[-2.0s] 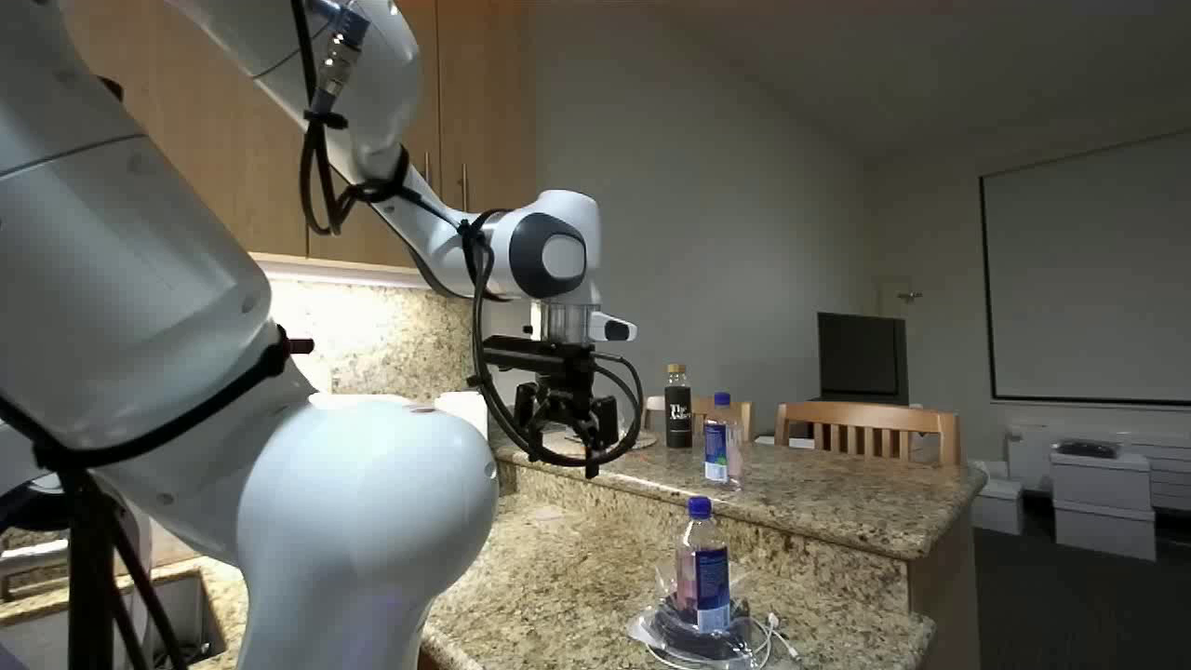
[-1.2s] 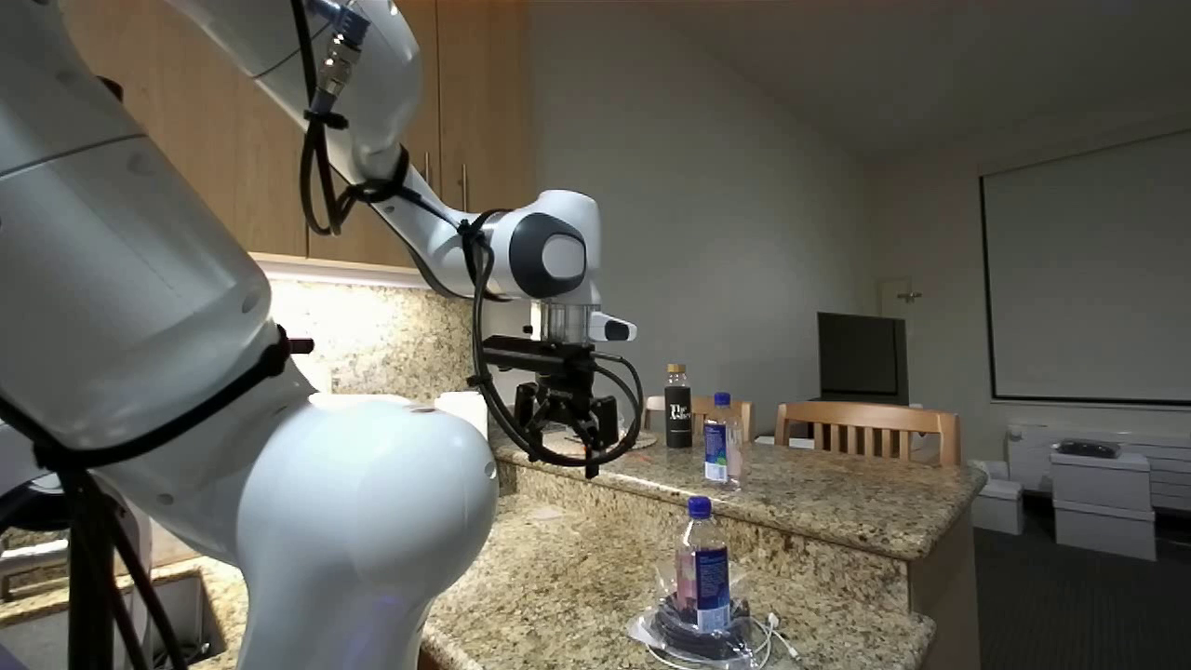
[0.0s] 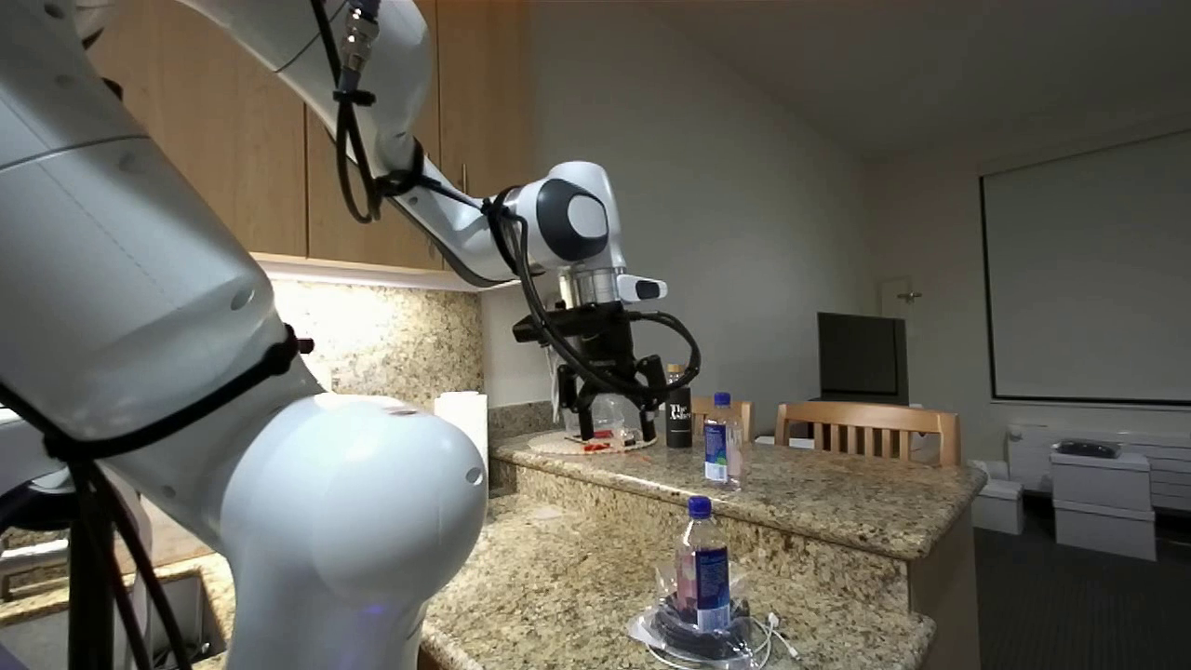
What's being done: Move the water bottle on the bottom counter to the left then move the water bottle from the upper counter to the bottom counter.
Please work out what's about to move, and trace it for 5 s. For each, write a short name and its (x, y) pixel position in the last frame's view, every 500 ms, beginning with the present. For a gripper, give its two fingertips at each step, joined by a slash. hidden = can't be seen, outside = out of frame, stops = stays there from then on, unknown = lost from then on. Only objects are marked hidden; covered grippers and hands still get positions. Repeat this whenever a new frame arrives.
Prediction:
gripper: (647, 440)/(591, 440) (706, 445)/(650, 444) (711, 454)/(655, 451) (731, 498)/(675, 488) (722, 509)/(672, 496) (724, 525)/(699, 521) (713, 511)/(710, 510) (722, 503)/(700, 501) (729, 509)/(686, 505) (714, 521)/(693, 518) (707, 507)/(687, 505)

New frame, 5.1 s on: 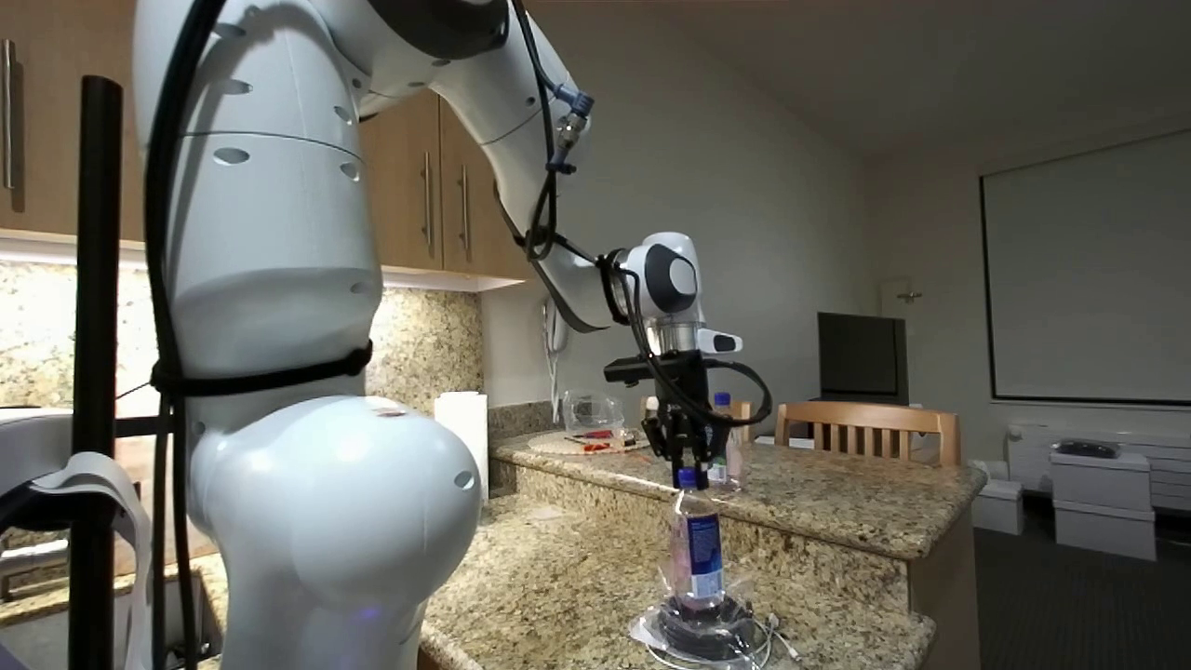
clear water bottle with blue cap: (696, 540) (647, 489) (619, 505) (592, 526) (569, 543) stops
gripper: (703, 490)/(683, 488) (657, 441)/(639, 440) (609, 469)/(590, 467) (596, 491)/(569, 488) (623, 459)/(576, 454) (690, 394)/(643, 396) (732, 380)/(689, 381) (748, 423)/(707, 420) (744, 403)/(705, 400) (746, 401)/(713, 399) (747, 409)/(716, 408)

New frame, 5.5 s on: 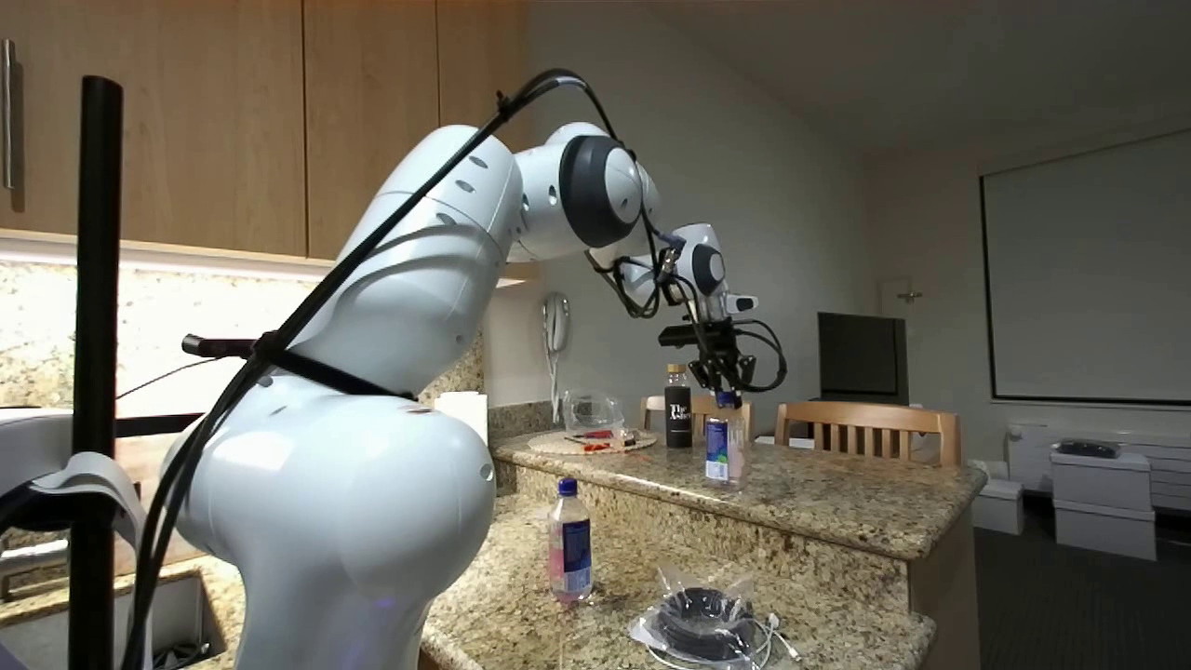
clear water bottle with blue cap: (724, 439) (689, 490) (664, 523) (640, 555) (620, 582) stops
gripper: (739, 407)/(725, 407) (732, 409)/(728, 409) (737, 387)/(728, 388) (742, 396)/(710, 400) (717, 442)/(665, 442) (649, 513)/(589, 497) (597, 578)/(539, 548) (608, 568)/(555, 551) (606, 572)/(554, 555) (599, 593)/(547, 575) (603, 624)/(556, 604)

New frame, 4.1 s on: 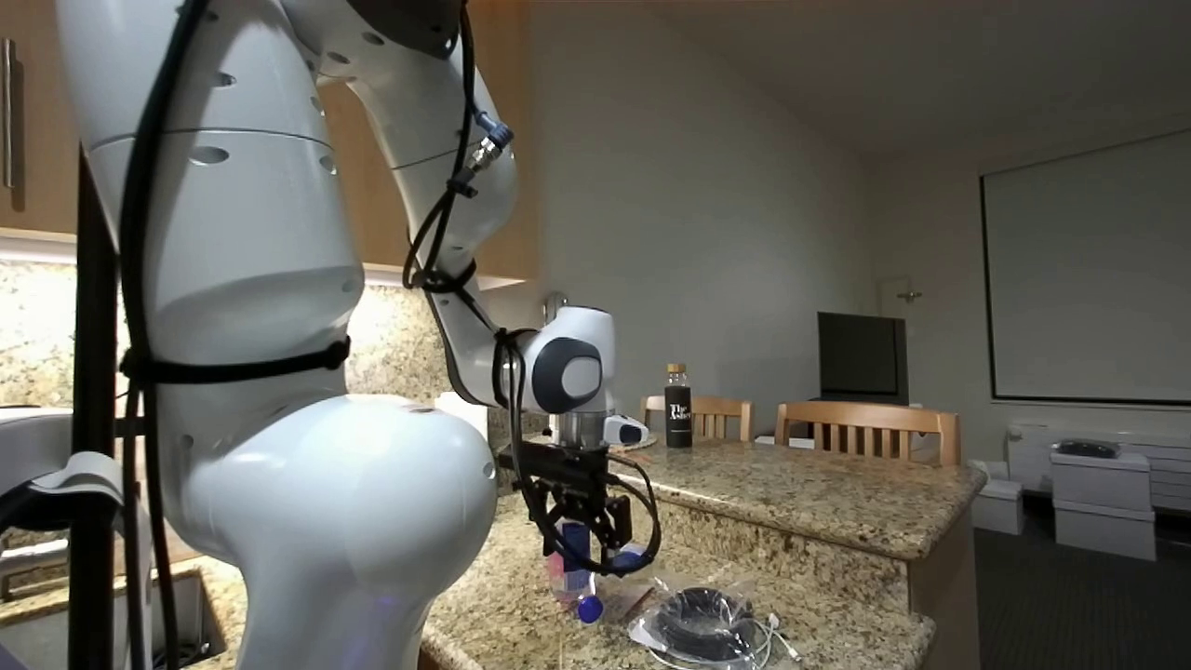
clear water bottle with blue cap: (620, 582) (620, 582) (617, 583) (613, 582) (630, 549) (635, 507) (650, 498) (666, 490) (672, 486) (667, 487) (653, 497)
gripper: (604, 573)/(551, 555) (599, 604)/(547, 585) (602, 626)/(561, 609) (593, 629)/(575, 620) (620, 588)/(601, 582) (620, 538)/(601, 529) (624, 511)/(607, 500) (649, 489)/(632, 481) (654, 459)/(638, 455) (650, 444)/(633, 442) (645, 445)/(628, 442)

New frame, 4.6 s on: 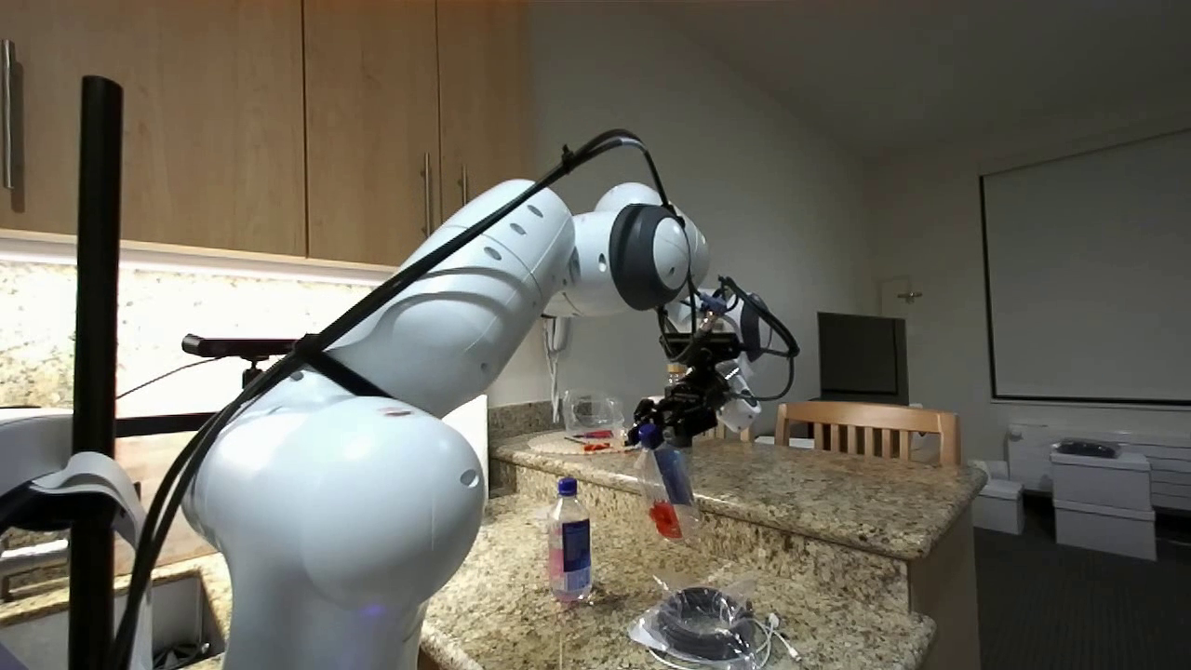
clear water bottle with blue cap: (666, 488) (650, 499) (634, 511) (622, 521) (618, 527) (614, 531) (614, 531) (614, 532) (614, 536) (613, 542) (611, 551)
gripper: (650, 443)/(633, 440) (641, 448)/(625, 444) (623, 463)/(607, 459) (619, 471)/(603, 466) (617, 477)/(600, 472) (612, 478)/(595, 474) (612, 484)/(595, 481) (612, 482)/(595, 478) (612, 481)/(594, 477) (611, 483)/(594, 479) (610, 503)/(592, 498)

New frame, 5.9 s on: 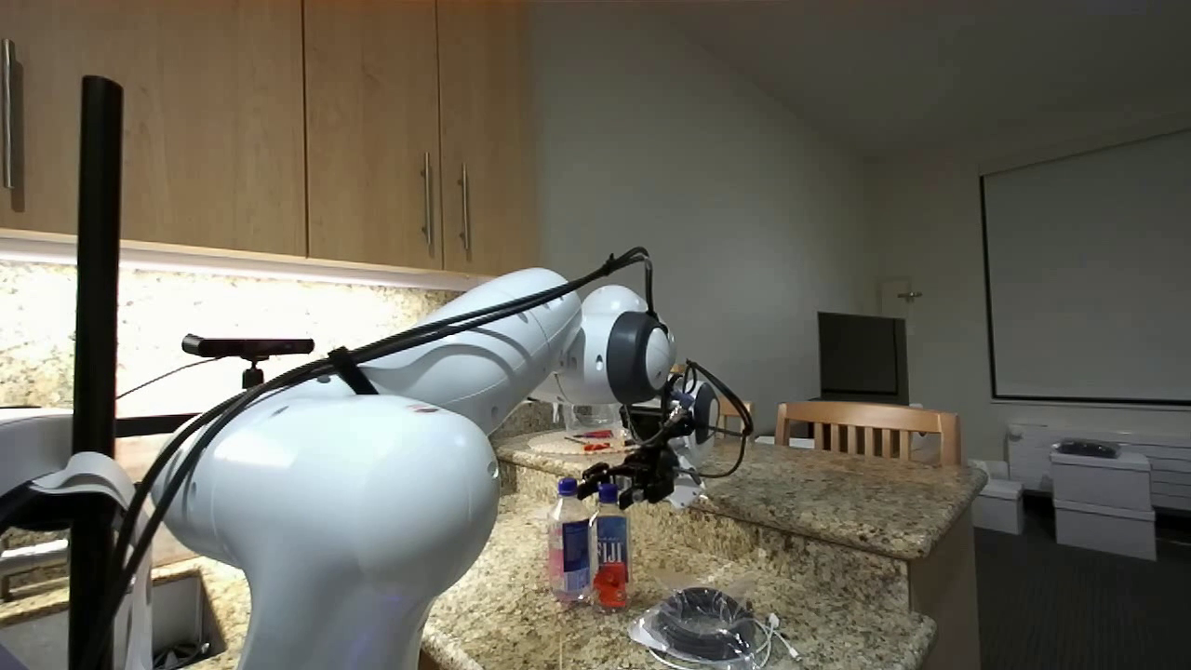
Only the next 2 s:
gripper: (620, 502)/(581, 495) (631, 492)/(584, 486) (636, 456)/(593, 452) (642, 436)/(600, 436) (640, 440)/(605, 438)

